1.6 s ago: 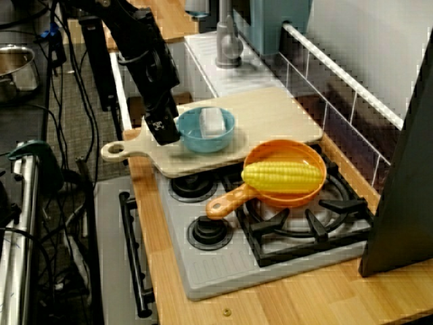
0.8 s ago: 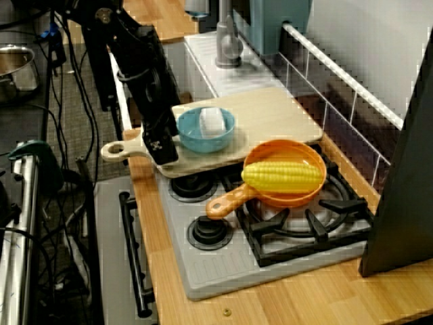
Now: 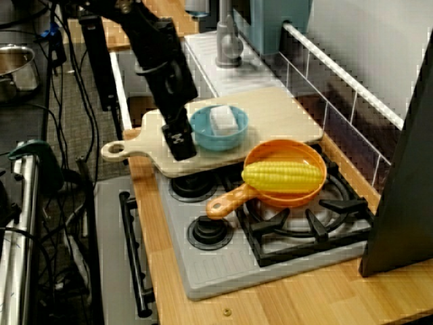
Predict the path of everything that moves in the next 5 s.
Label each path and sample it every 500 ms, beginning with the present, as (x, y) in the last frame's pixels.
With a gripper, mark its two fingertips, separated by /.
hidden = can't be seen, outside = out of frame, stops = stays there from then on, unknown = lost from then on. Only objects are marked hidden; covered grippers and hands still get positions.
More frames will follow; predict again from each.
light blue bowl: (219, 128) (230, 125) (241, 122) (253, 120) (259, 117) (263, 115) stops
white and orange toy sushi: (224, 122) (236, 119) (248, 117) (259, 114) (266, 112) (270, 111) stops
black robot gripper: (186, 157)/(183, 134) (199, 150)/(193, 129) (212, 144)/(204, 124) (225, 137)/(214, 119) (228, 130)/(216, 114) (228, 124)/(216, 109) (225, 110)/(212, 99) (221, 91)/(206, 83) (234, 88)/(215, 83) (242, 87)/(222, 83) (247, 94)/(227, 88)

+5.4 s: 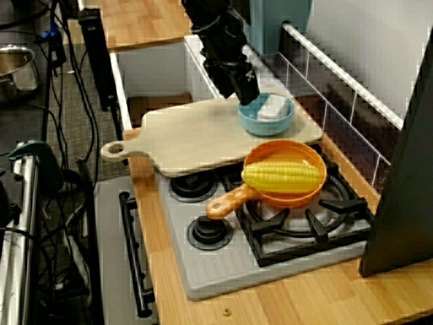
light blue bowl: (266, 114) (265, 113) (259, 112) (254, 108) (252, 96) (253, 80) (254, 59) (256, 36) (255, 35) (253, 40) (244, 62)
white and orange toy sushi: (273, 110) (271, 109) (262, 107) (253, 104) (250, 91) (250, 74) (252, 54) (253, 29) (252, 28) (250, 33) (241, 56)
black robot gripper: (250, 101)/(229, 95) (251, 111)/(233, 106) (246, 110)/(240, 108) (242, 103)/(237, 101) (239, 90)/(235, 88) (239, 73)/(234, 72) (240, 53)/(235, 51) (241, 29)/(236, 28) (240, 27)/(235, 26) (239, 32)/(234, 31) (232, 53)/(228, 51)

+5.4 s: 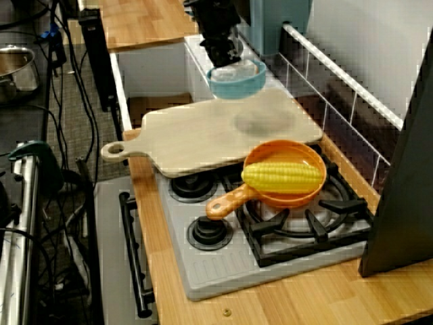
light blue bowl: (237, 79) (219, 85) (202, 94) (196, 90) (189, 96) (185, 108) (184, 116) stops
white and orange toy sushi: (234, 74) (216, 79) (202, 88) (196, 84) (191, 91) (188, 105) (186, 114) stops
black robot gripper: (227, 70)/(223, 68) (213, 74)/(210, 72) (200, 82)/(198, 79) (194, 77)/(193, 75) (188, 84)/(187, 81) (187, 98)/(186, 95) (186, 107)/(185, 101) (187, 108)/(184, 95) (186, 102)/(182, 87) (183, 94)/(180, 80) (181, 93)/(178, 79)

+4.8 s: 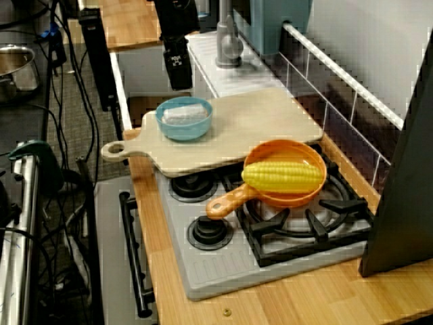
black robot gripper: (182, 89)/(179, 75) (180, 94)/(177, 80) (180, 98)/(177, 84) (183, 100)/(179, 85) (187, 101)/(182, 86) (188, 106)/(183, 90) (189, 110)/(184, 94) (189, 112)/(184, 96) stops

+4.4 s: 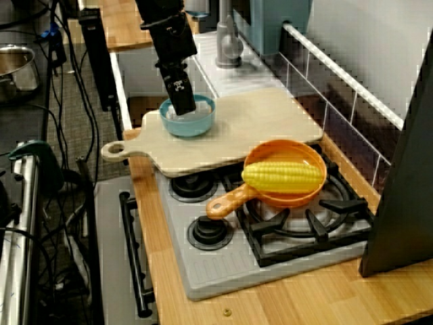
white and orange toy sushi: (189, 112) (188, 112) (188, 112) (188, 112) (187, 112) (185, 108) (190, 94) (201, 81) (216, 68) (225, 82) (233, 95)
black robot gripper: (186, 112)/(182, 97) (187, 115)/(183, 99) (189, 117)/(185, 101) (192, 120)/(188, 106) (190, 118)/(187, 106) (187, 110)/(184, 99) (192, 95)/(189, 85) (204, 82)/(199, 72) (219, 68)/(214, 60) (228, 82)/(222, 74) (237, 96)/(230, 87)

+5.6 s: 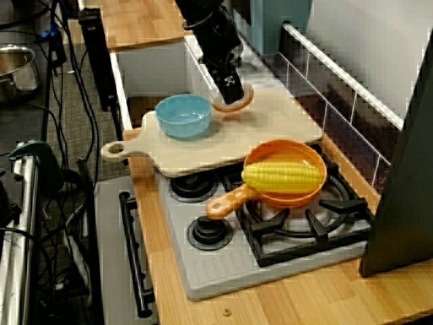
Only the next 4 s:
black robot gripper: (235, 101)/(228, 91) (236, 104)/(225, 92) (231, 106)/(220, 92) (226, 102)/(215, 89) (219, 96)/(209, 83) (209, 89)/(201, 77) (195, 83)/(189, 70) (192, 91)/(187, 78) (188, 101)/(184, 86)

